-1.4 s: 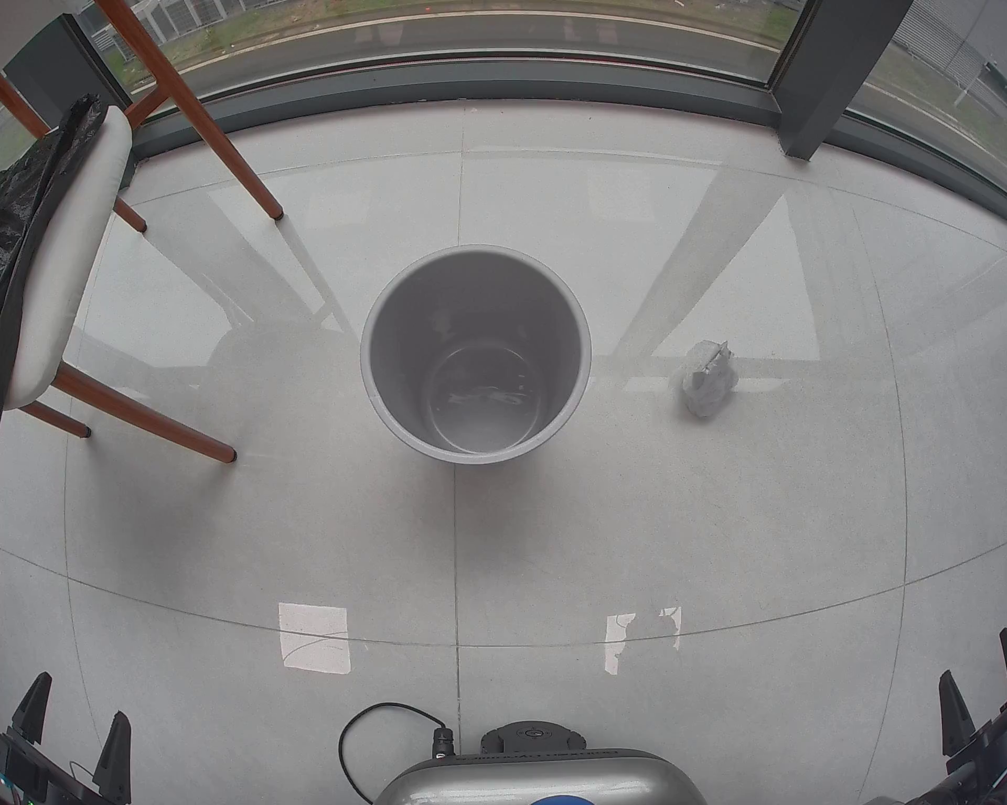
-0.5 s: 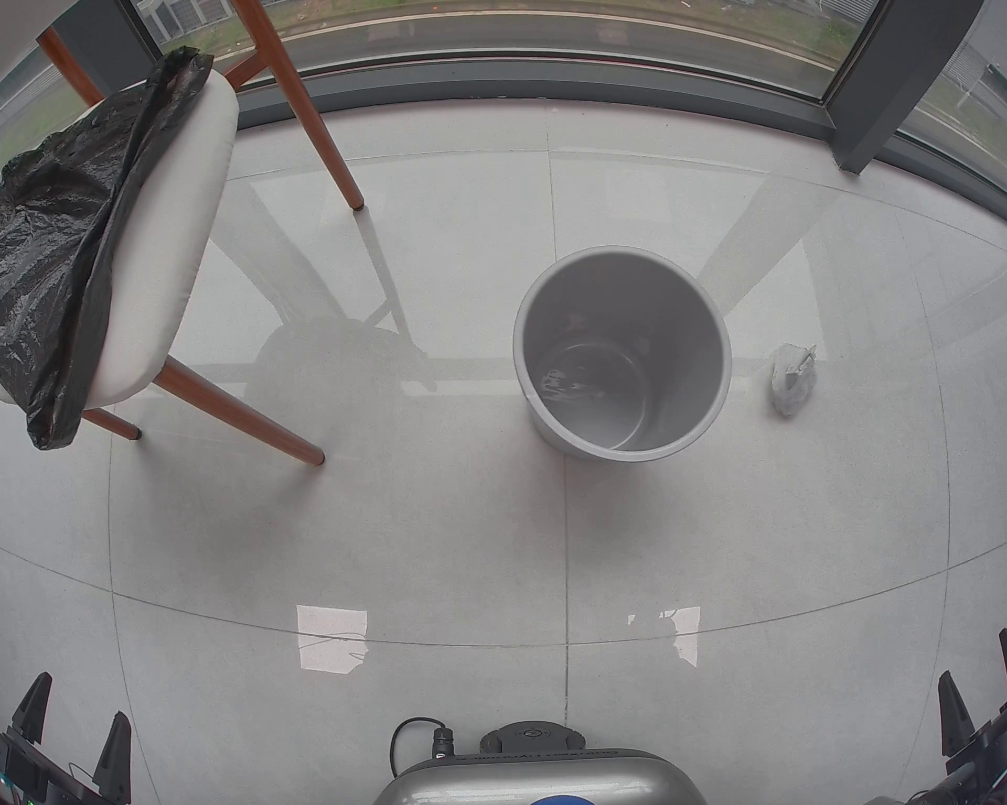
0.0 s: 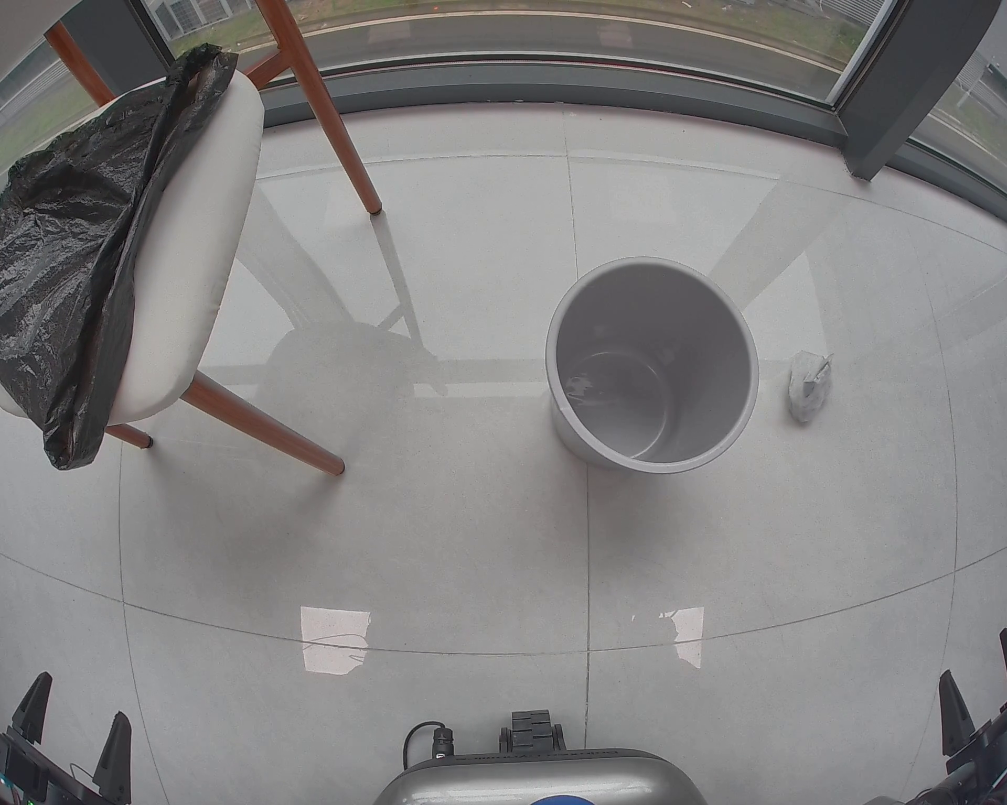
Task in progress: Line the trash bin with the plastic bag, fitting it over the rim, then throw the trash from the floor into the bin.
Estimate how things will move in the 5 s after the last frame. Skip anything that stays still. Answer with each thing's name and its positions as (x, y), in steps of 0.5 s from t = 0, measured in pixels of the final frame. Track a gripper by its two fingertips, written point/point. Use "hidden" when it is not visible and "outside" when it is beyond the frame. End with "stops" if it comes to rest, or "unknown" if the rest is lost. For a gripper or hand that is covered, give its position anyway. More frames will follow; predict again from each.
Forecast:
black plastic bag: (91, 244) (91, 244) (91, 244) (91, 244) (91, 244) (88, 244) (82, 246) (76, 257) (71, 307) (96, 338) (138, 353)
robot's left gripper: (54, 679)/(127, 718) (19, 643)/(89, 685) outside/(26, 418) (5, 215)/(66, 210) (48, 225)/(113, 217) (86, 229)/(154, 224) (134, 257)/(139, 257) (102, 253)/(106, 253) (71, 282)/(73, 282) (96, 294)/(95, 296) (111, 314)/(109, 318)

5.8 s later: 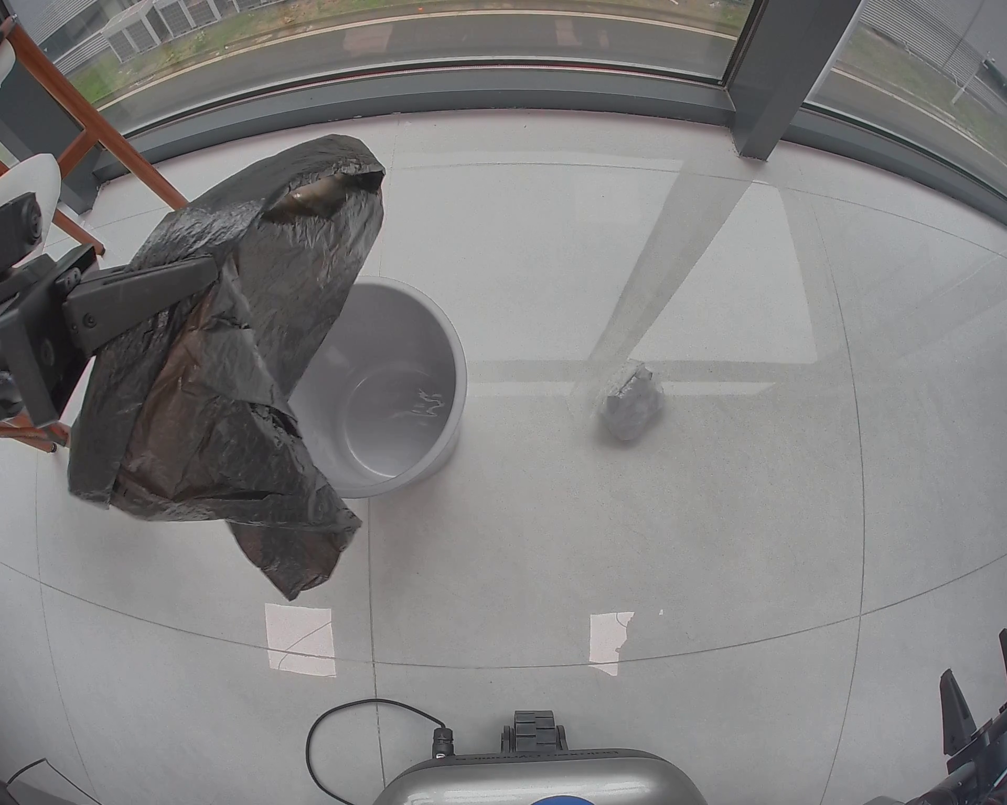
black plastic bag: (228, 360) (263, 318) (290, 284) (288, 289) (286, 318) (278, 344) (265, 372) (251, 403) (238, 414) (244, 408) (264, 411)
robot's left gripper: (210, 263)/(208, 266) (263, 242)/(262, 244) (286, 147)/(286, 147) (285, 166)/(286, 167) (269, 235)/(271, 236) (279, 247)/(282, 248) (281, 263)/(283, 263) (229, 311)/(231, 312) (212, 296)/(214, 296) stops

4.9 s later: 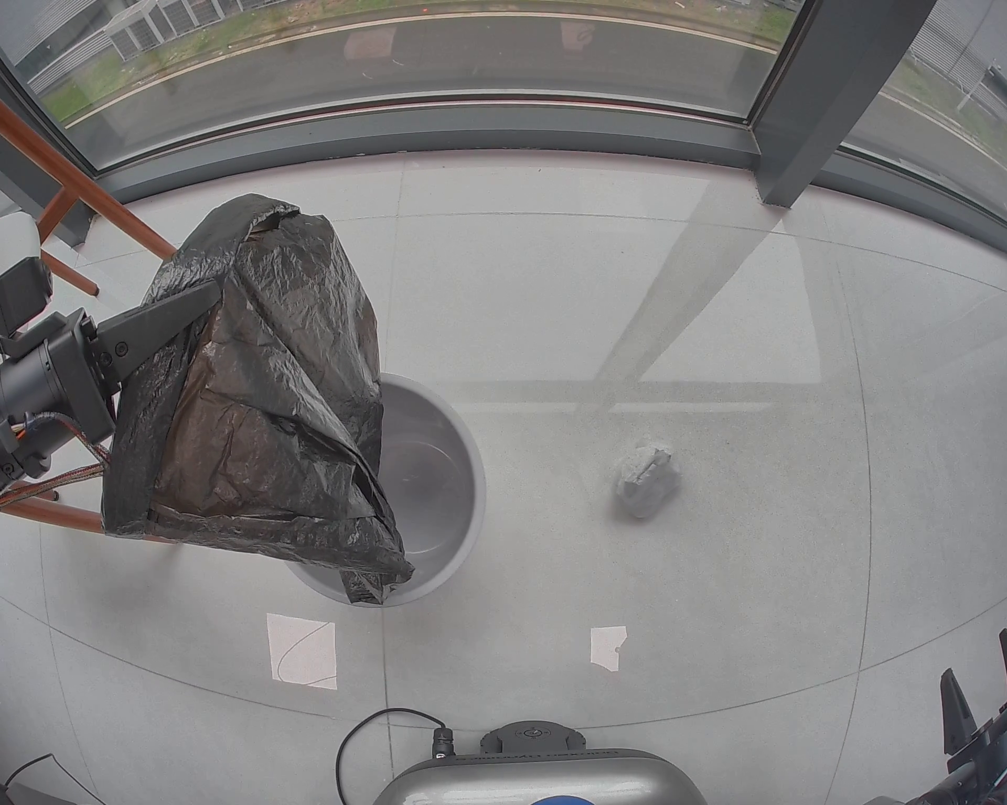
black plastic bag: (255, 402) (299, 447) (349, 420) (413, 443) (431, 457) (408, 451) (404, 454) (414, 463) (402, 485) (400, 534) (401, 553)
robot's left gripper: (213, 291)/(215, 291) (270, 360)/(272, 362) (355, 305)/(358, 308) (451, 386)/(454, 391) (446, 524)/(448, 532) (355, 512)/(357, 519) (356, 481)/(359, 488) (373, 522)/(375, 530) (359, 505)/(361, 512) (382, 588)/(383, 596) (381, 596)/(382, 603)
robot's right gripper: (950, 670)/(1002, 636) (950, 670)/(1002, 636) (950, 670)/(1003, 635) (949, 671)/(1002, 635) (944, 676)/(998, 636) (945, 676)/(999, 634) (991, 609)/outside (940, 411)/(938, 429) (665, 370)/(748, 407) (495, 512)/(620, 505) (497, 554)/(622, 536)

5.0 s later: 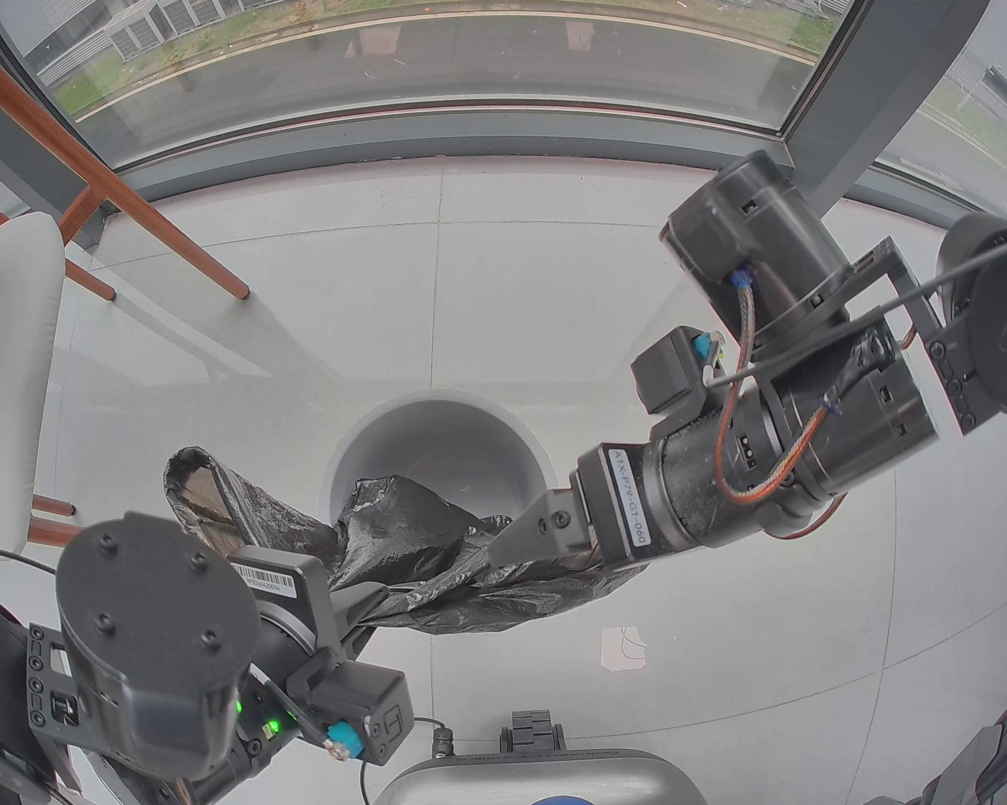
black plastic bag: (401, 553) (411, 553) (412, 552) (411, 553) (413, 555) (419, 544) (413, 534) (399, 553) stops
robot's left gripper: (381, 596)/(382, 603) (381, 595)/(382, 602) (382, 596)/(383, 603) (383, 595)/(384, 603) (384, 592)/(386, 599) (378, 579)/(380, 587) (349, 584)/(352, 592) (341, 608)/(344, 615) (345, 599)/(348, 606) (350, 590)/(353, 597) (351, 589)/(354, 596)
robot's right gripper: (497, 554)/(622, 536) (574, 588)/(676, 547) (603, 567)/(692, 532) (578, 551)/(665, 522) (559, 550)/(634, 527) (578, 524)/(583, 523) (572, 485)/(577, 484) (568, 503)/(572, 501) (548, 533)/(638, 498) (540, 541)/(629, 506) (556, 534)/(572, 528)

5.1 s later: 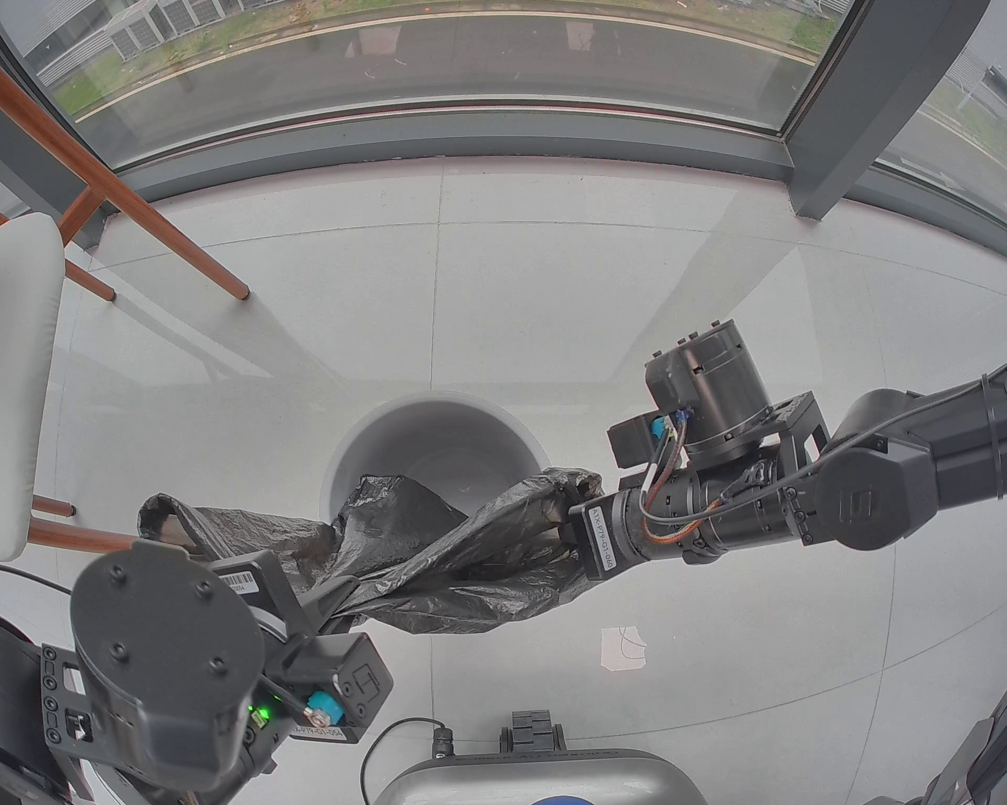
black plastic bag: (393, 555) (400, 547) (441, 538) (448, 542) (454, 543) (465, 546) (472, 546) (461, 535) (431, 464) (445, 451) (444, 467)
robot's left gripper: (352, 589)/(355, 596) (347, 586)/(350, 593) (277, 502)/(349, 631) (251, 550)/(343, 662) (297, 549)/(378, 642) (333, 505)/(407, 585) (366, 503)/(429, 571) (398, 506)/(401, 510) (369, 353)/(373, 355) (387, 356)/(390, 359) (358, 317)/(431, 362)
robot's right gripper: (562, 531)/(567, 529) (557, 516)/(561, 514) (557, 519)/(561, 518) (553, 519)/(557, 518) (553, 509)/(557, 507) (559, 499)/(563, 497) (559, 496)/(563, 494) (570, 491)/(574, 489) (552, 442)/(556, 441) (584, 422)/(588, 421) (543, 434)/(623, 418)

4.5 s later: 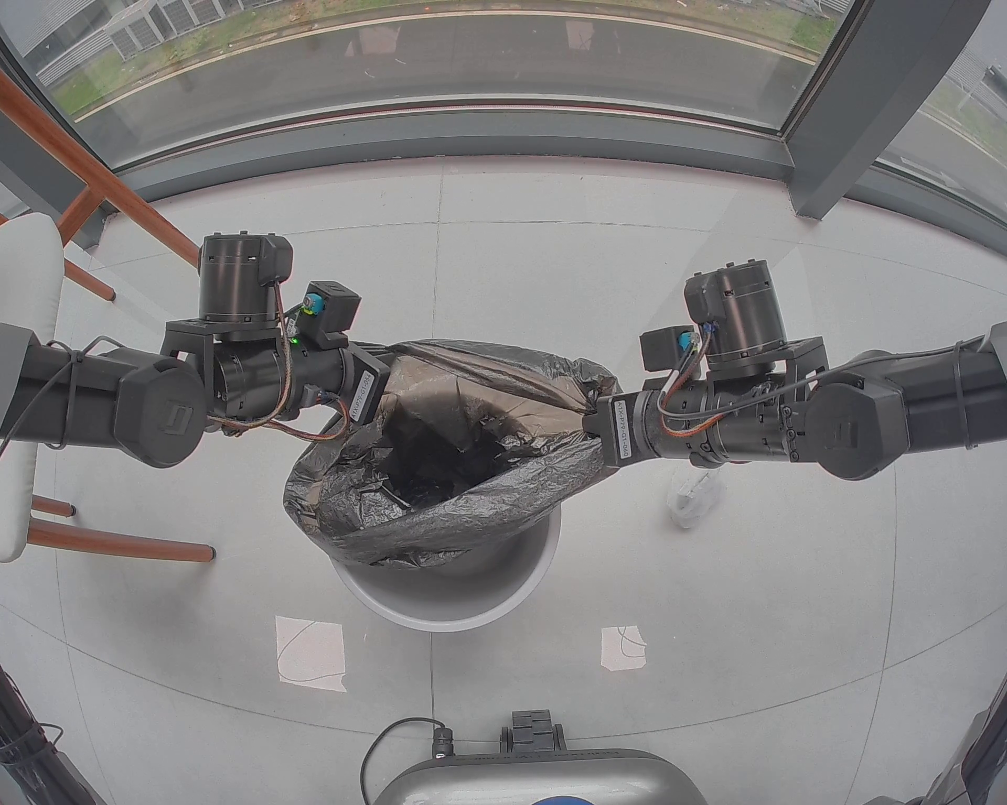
black plastic bag: (445, 451) (444, 467) (444, 480) (447, 480) (448, 480) (452, 481) (448, 531) (453, 517) stops
robot's left gripper: (387, 356)/(390, 359) (358, 317)/(431, 362) (413, 416)/(497, 467) (429, 460)/(502, 509) (438, 502)/(505, 555) (485, 539)/(488, 542) (486, 682)/(489, 686) (463, 629)/(533, 705) (419, 499)/(522, 539) (258, 368)/(359, 372) (151, 328)/(242, 328)
robot's right gripper: (584, 422)/(588, 421) (543, 434)/(623, 418) (558, 446)/(638, 428) (601, 435)/(681, 419) (605, 423)/(686, 408) (608, 426)/(688, 410) (609, 431)/(690, 414) (642, 431)/(719, 417) (757, 427)/(818, 429) (721, 424)/(778, 423) (693, 430)/(747, 428)

